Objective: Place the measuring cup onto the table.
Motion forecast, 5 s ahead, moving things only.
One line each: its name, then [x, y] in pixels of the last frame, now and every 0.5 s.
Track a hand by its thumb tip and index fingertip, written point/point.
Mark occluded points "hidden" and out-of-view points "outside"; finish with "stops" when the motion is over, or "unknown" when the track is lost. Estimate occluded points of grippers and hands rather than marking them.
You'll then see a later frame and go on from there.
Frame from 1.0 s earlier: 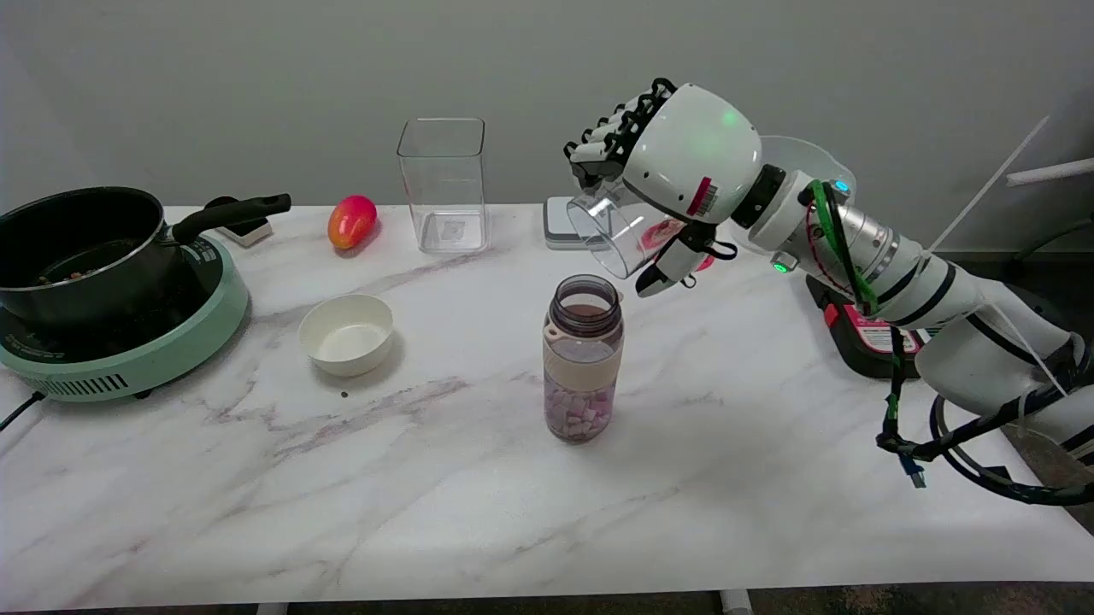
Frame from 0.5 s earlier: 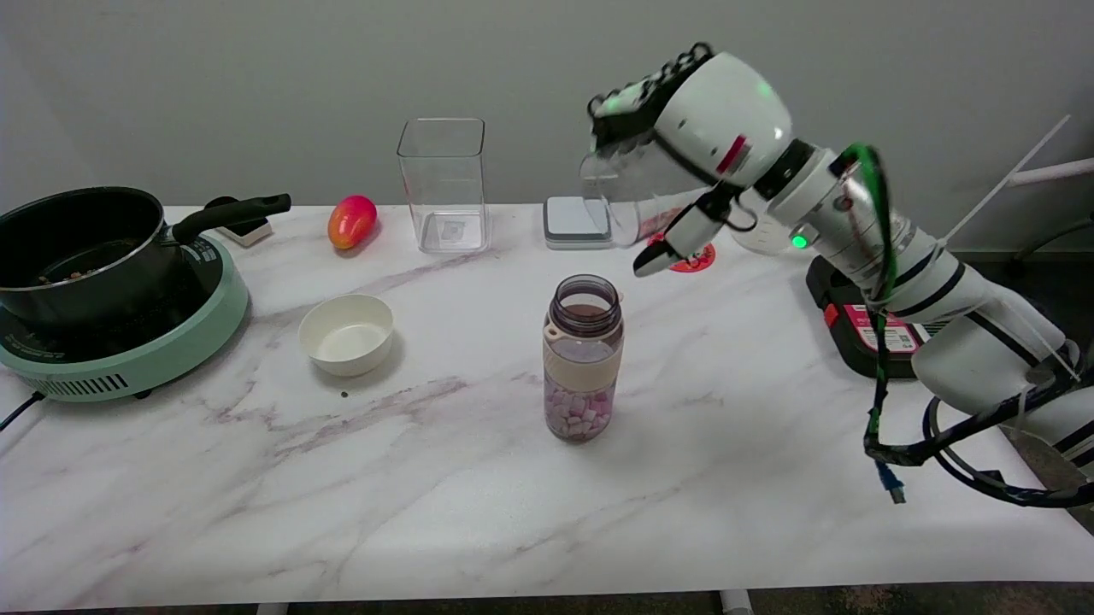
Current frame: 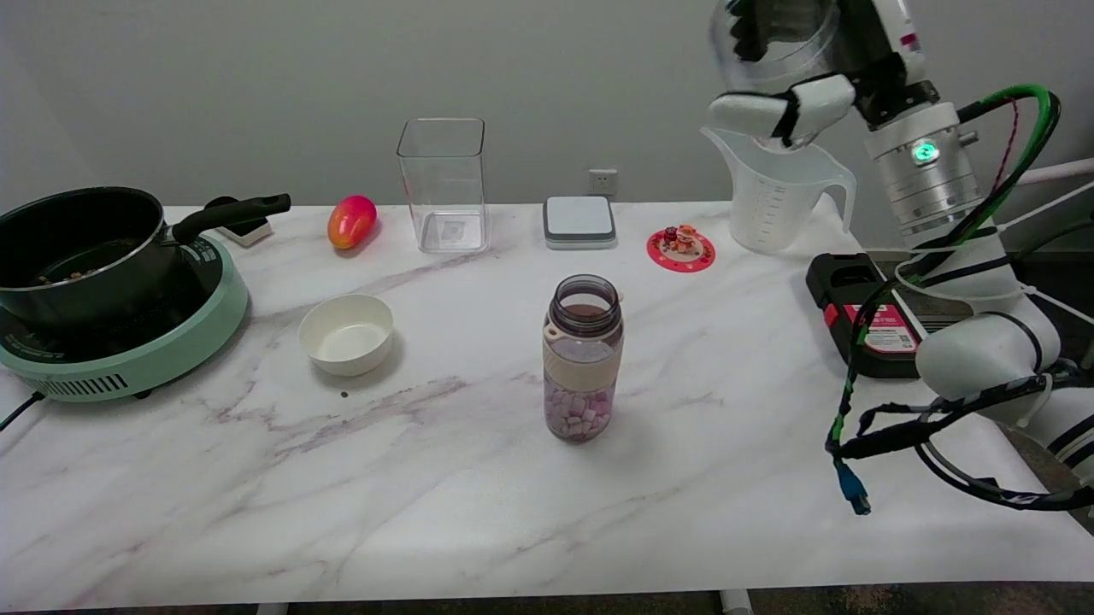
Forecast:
clear measuring cup: [779, 43] [776, 116] [720, 160] [685, 191] [663, 214] [667, 222] [662, 210] [629, 237] [628, 258] stops
five-fingered robot hand: [714, 109]/[742, 48] [725, 130]/[742, 79] [676, 170]/[686, 120] [652, 193]/[652, 146] [644, 205]/[634, 162] [655, 215]/[638, 169] [668, 224]/[634, 159] [622, 232]/[602, 186] [604, 257]/[598, 215] [591, 271]/[597, 226] [593, 271]/[602, 226]

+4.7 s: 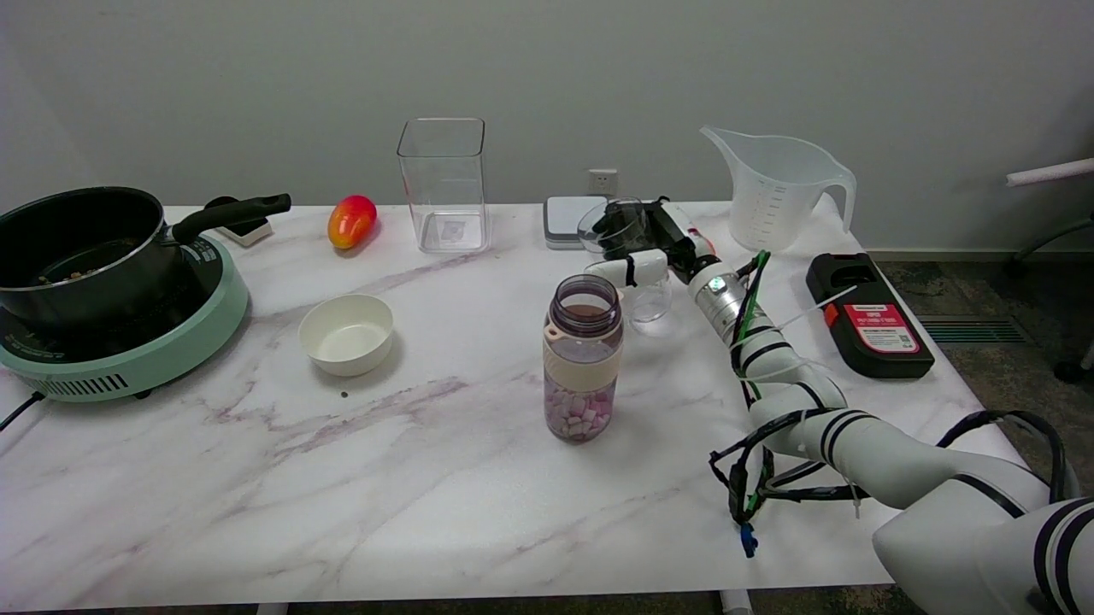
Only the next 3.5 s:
clear measuring cup: [627, 261] [637, 263] [646, 265] [650, 272] [646, 281] stops
five-fingered robot hand: [588, 273]/[597, 226] [596, 269]/[605, 226] [604, 264]/[614, 226] [613, 269]/[620, 222] [623, 286]/[625, 213] [641, 299]/[640, 204] [680, 307]/[684, 185] [711, 304]/[727, 176]

